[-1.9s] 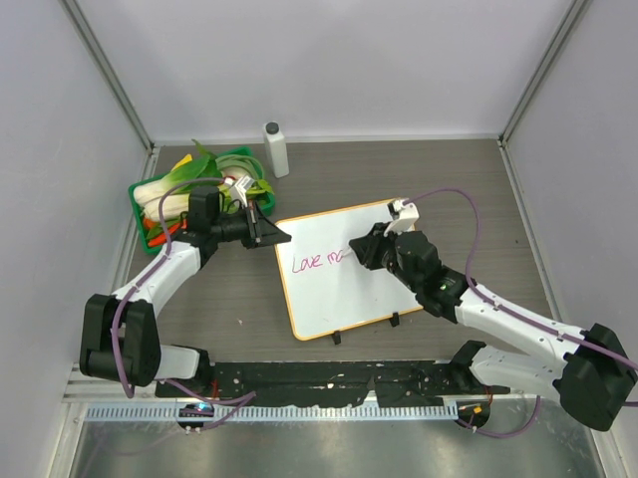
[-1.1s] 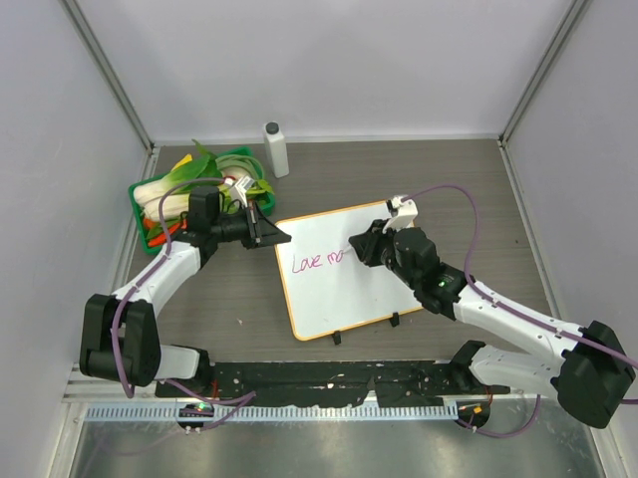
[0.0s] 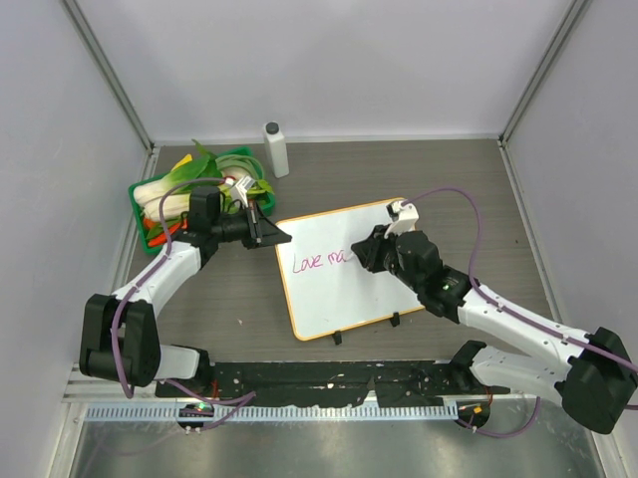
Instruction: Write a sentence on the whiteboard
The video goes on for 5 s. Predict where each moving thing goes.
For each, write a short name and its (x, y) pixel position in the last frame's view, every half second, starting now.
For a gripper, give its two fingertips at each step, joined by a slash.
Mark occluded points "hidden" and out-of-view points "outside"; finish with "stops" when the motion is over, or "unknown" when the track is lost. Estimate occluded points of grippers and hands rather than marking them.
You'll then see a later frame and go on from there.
white marker with pink tip: (358, 255) (362, 234) (359, 235) (358, 239) (358, 246) (359, 250) (360, 246) (361, 244) (362, 248) stops
robot's right gripper: (355, 246)/(359, 245) (359, 226)/(363, 225) (354, 227)/(359, 227) (353, 231)/(357, 230) (353, 241)/(358, 241) (354, 244)/(358, 243) (354, 237)/(358, 237) (358, 236)/(362, 235) (357, 240)/(361, 240) stops

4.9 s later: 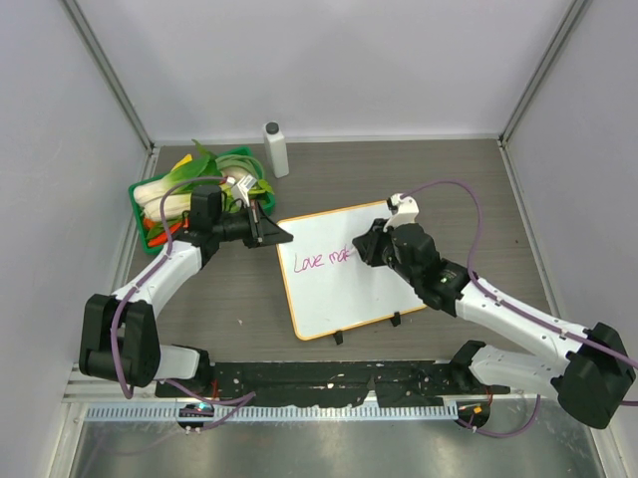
robot's right gripper: (356, 241)/(360, 240) (358, 243)/(363, 242) (361, 243)/(366, 242) (364, 236)/(368, 235) (362, 236)/(367, 236) (362, 238)/(367, 238) (365, 237)/(370, 236) (368, 233)/(372, 233) (361, 234)/(366, 234) (365, 242)/(369, 242) (367, 241)/(372, 241)

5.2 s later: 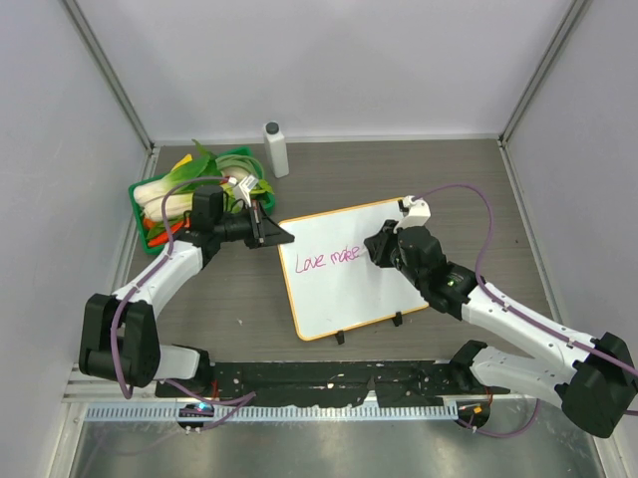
white marker with pink tip: (371, 250) (374, 244) (377, 238) (375, 237) (377, 238) (377, 241) (376, 245) (376, 249) (378, 246) (384, 240) (387, 241)
robot's right gripper: (368, 241)/(373, 241) (371, 236)/(375, 236) (377, 229)/(381, 229) (373, 227)/(377, 228) (375, 232)/(379, 232) (373, 232)/(378, 233) (373, 238)/(378, 238) (374, 240)/(378, 240) (371, 242)/(375, 242) (383, 230)/(387, 230) (385, 232)/(389, 233)

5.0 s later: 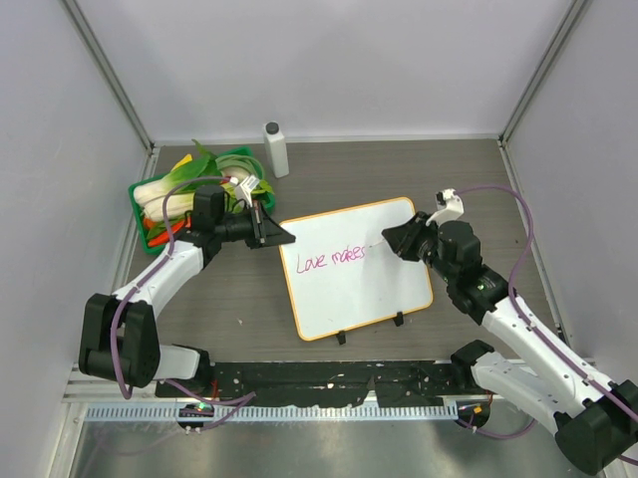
white marker with pink tip: (387, 241) (387, 237) (390, 232) (392, 225) (389, 229) (388, 233) (387, 240) (386, 245) (388, 239) stops
robot's right gripper: (385, 232)/(389, 232) (385, 228)/(389, 229) (390, 222)/(394, 222) (390, 217)/(394, 218) (387, 223)/(391, 223) (386, 225)/(390, 226) (383, 233)/(387, 233) (383, 238)/(387, 239) (385, 240)/(389, 240) (387, 223)/(391, 224) (388, 229)/(392, 229)

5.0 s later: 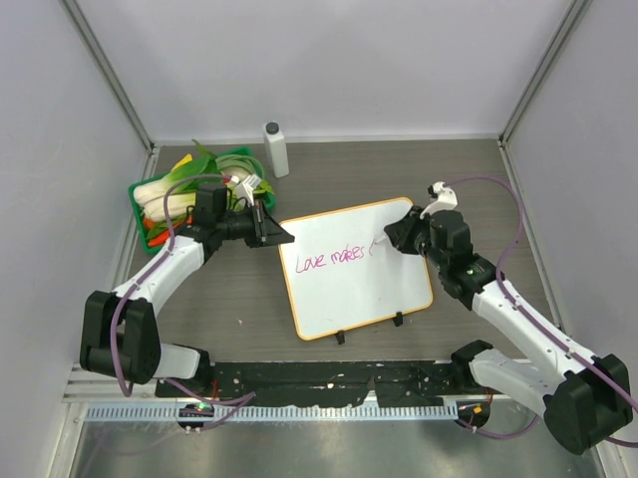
robot's right gripper: (388, 228)/(392, 229) (388, 232)/(392, 233) (389, 239)/(393, 240) (390, 228)/(394, 228) (389, 229)/(393, 229) (396, 227)/(401, 228) (395, 224)/(399, 225) (393, 227)/(397, 228) (393, 238)/(398, 238) (390, 246)/(394, 247) (391, 229)/(395, 229)

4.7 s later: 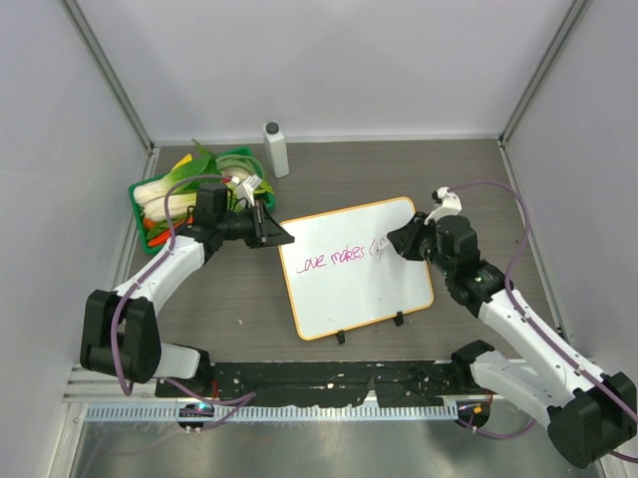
white marker with pink tip: (393, 243) (392, 238) (394, 237) (398, 237) (399, 238) (400, 239) (401, 236) (403, 233) (402, 237) (404, 243) (407, 241)
robot's right gripper: (390, 235)/(394, 236) (390, 230)/(394, 231) (392, 230)/(397, 231) (396, 230)/(400, 230) (399, 229)/(403, 230) (397, 231)/(401, 231) (402, 229)/(407, 230) (403, 224)/(407, 225) (399, 230)/(403, 231) (402, 237)/(407, 238) (406, 233)/(411, 234)

